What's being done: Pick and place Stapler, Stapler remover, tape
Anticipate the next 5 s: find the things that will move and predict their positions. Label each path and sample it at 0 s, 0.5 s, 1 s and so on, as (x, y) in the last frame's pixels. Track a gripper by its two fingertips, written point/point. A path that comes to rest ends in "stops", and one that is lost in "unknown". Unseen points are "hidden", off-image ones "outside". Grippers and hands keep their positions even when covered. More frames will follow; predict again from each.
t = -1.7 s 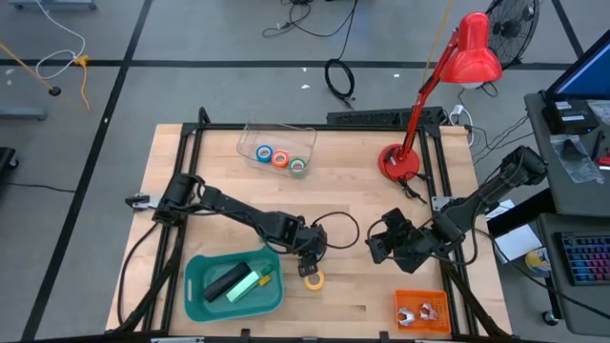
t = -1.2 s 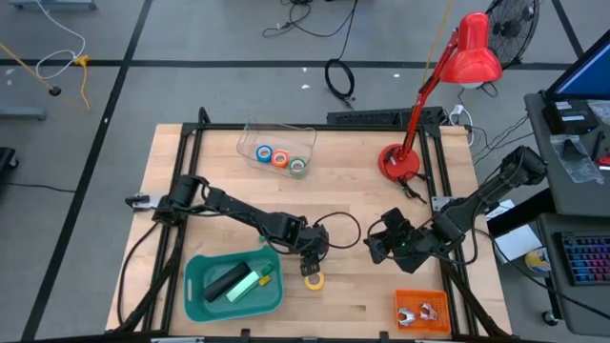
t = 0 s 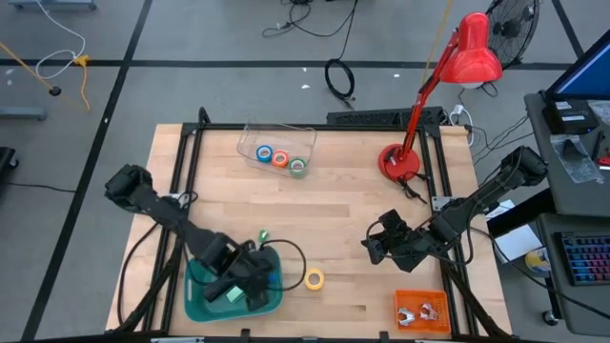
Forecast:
small blue stapler: (272, 278) (259, 292) (255, 297) stops
yellow tape roll: (314, 279) (314, 279) (314, 279) (314, 279) (314, 279) (314, 279) (309, 259) (304, 233) (301, 218) hidden hidden
clear plastic bin: (276, 150) (276, 150) (276, 150) (276, 150) (276, 150) (276, 150) (276, 150) (276, 150) (278, 148) (282, 145) (290, 149)
blue tape roll: (264, 153) (264, 153) (264, 153) (264, 153) (264, 153) (264, 153) (264, 153) (264, 153) (265, 152) (267, 148) (276, 152)
orange tape roll: (280, 159) (280, 159) (280, 159) (280, 159) (280, 159) (280, 159) (280, 159) (280, 159) (281, 158) (283, 157) (296, 159)
green tape roll: (297, 167) (297, 167) (297, 167) (297, 167) (297, 167) (297, 167) (297, 167) (297, 167) (298, 166) (301, 166) (311, 171)
robot's left gripper: (268, 277)/(269, 281) (252, 299)/(253, 302) (248, 286)/(254, 300) (258, 260)/(260, 269) (265, 240)/(267, 247) (261, 239)/(264, 246) (259, 238)/(263, 245) (257, 238)/(260, 245) (257, 235)/(261, 241) stops
robot's right gripper: (362, 242)/(367, 239) (359, 240)/(364, 236) (355, 238)/(359, 235) (344, 246)/(347, 242) (322, 272)/(326, 266) (318, 270)/(324, 261) (317, 276)/(322, 267) (318, 261)/(319, 260) (299, 169)/(301, 168) (304, 148)/(305, 147) (309, 141)/(311, 140)

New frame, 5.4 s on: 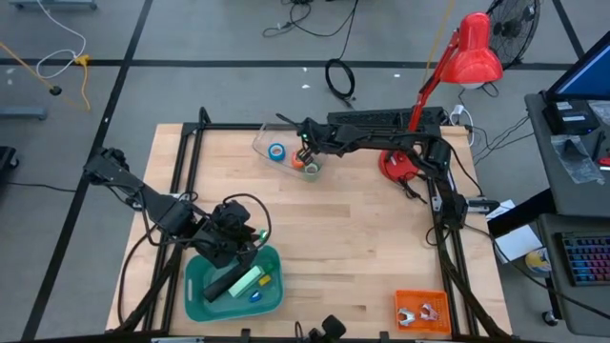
small blue stapler: (255, 296) (255, 296) (255, 296) (255, 296) (253, 307) stops
small green stapler: (263, 236) (263, 236) (263, 236) hidden (263, 236) hidden hidden hidden hidden hidden (272, 291)
teal plastic bin: (234, 284) (234, 284) (234, 284) (234, 284) (232, 293) stops
small yellow stapler: (264, 280) (264, 280) (264, 280) (264, 280) (265, 291) (265, 295) stops
robot's left gripper: (256, 231)/(261, 237) (256, 230)/(261, 235) (251, 221)/(256, 227) (262, 231)/(262, 231) (258, 262)/(259, 262) (260, 234)/(262, 237) (257, 234)/(267, 244) (266, 243)/(267, 245) (251, 280)/(251, 283) (254, 291)/(256, 297) (252, 287)/(257, 297)
robot's right gripper: (314, 140)/(316, 139) (322, 139)/(324, 137) (319, 132)/(327, 126) (329, 146)/(334, 142) (332, 169)/(332, 169) (331, 182)/(331, 182) (331, 184)/(331, 184) (331, 185)/(331, 185) (332, 186)/(332, 185) (330, 191)/(331, 190) (326, 191)/(330, 187)

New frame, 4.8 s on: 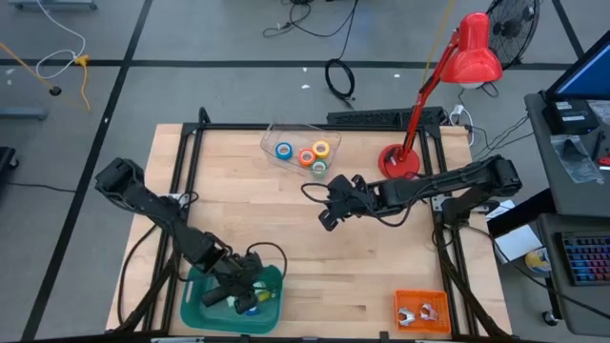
yellow tape roll: (321, 150) (321, 150) (318, 139) stops
orange tape roll: (307, 158) (307, 158) (306, 151) stops
green tape roll: (319, 169) (319, 169) hidden hidden (322, 153) stops
robot's left gripper: (253, 292)/(256, 301) (257, 263)/(262, 271) (263, 247)/(265, 249) (261, 243)/(262, 245) (264, 236)/(265, 238) (271, 230)/(273, 232) (273, 231)/(274, 233) (277, 217)/(278, 219) (270, 192)/(270, 192) (237, 185)/(237, 185) (237, 190)/(237, 190)
robot's right gripper: (324, 200)/(328, 196) (318, 178)/(318, 178) (313, 164)/(313, 164) (314, 152)/(314, 152) (304, 180)/(304, 180) (345, 207)/(345, 207) (374, 199)/(374, 199) (378, 202)/(378, 202) (382, 199)/(382, 199) stops

